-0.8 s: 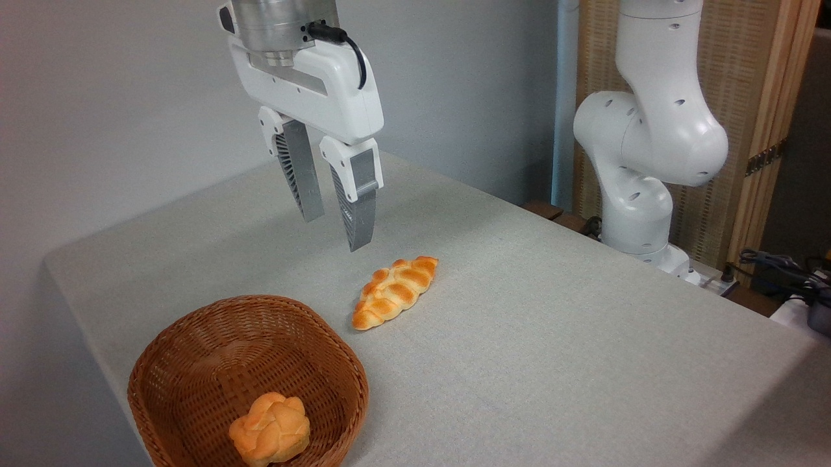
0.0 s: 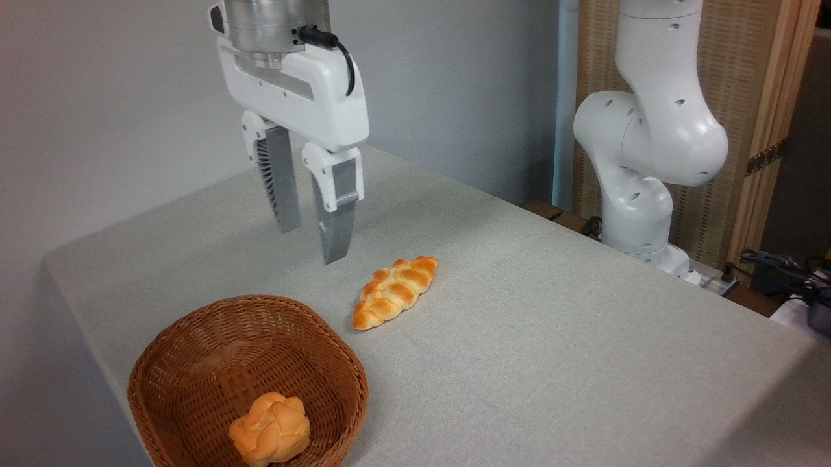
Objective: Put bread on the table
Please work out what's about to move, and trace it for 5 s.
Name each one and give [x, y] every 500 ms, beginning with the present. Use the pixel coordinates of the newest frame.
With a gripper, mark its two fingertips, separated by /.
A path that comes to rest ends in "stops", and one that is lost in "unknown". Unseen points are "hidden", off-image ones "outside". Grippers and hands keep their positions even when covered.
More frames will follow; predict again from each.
round knotted bread roll: [270, 429] [270, 429] [270, 429] [266, 428] [267, 430] [271, 431] [274, 433] [274, 433] [274, 414] [275, 395] [275, 376]
robot gripper: [290, 230]/[335, 261] [247, 309]/[286, 346] [251, 390]/[270, 432] [257, 410]/[272, 453] [259, 417]/[272, 457] [260, 420]/[270, 457] [261, 424]/[269, 457] [262, 428]/[269, 455] [263, 406]/[270, 432] [264, 385]/[271, 408] [265, 363]/[271, 384]

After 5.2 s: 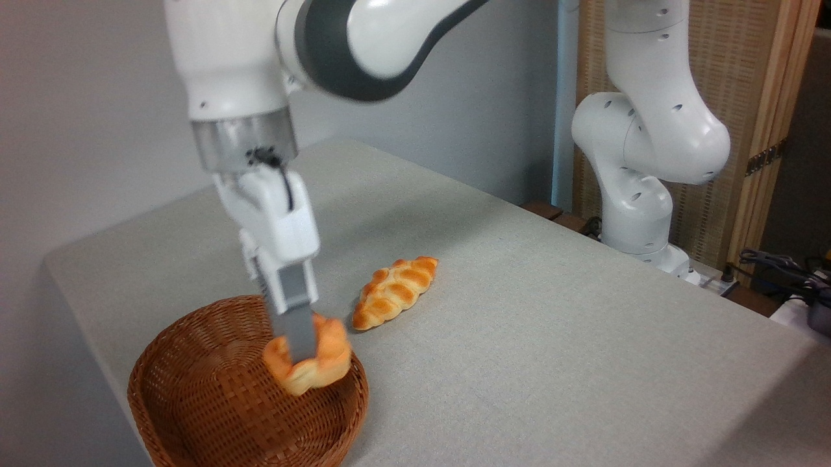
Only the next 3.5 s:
round knotted bread roll: [306, 354] [422, 310] [428, 319] [431, 322] [439, 324] stops
robot gripper: [293, 340]/[304, 359] [408, 302]/[419, 319] [414, 311]/[426, 330] [407, 308]/[423, 329] [364, 273]/[398, 301] [315, 207]/[361, 236] [306, 210]/[353, 238] [306, 213]/[354, 241]

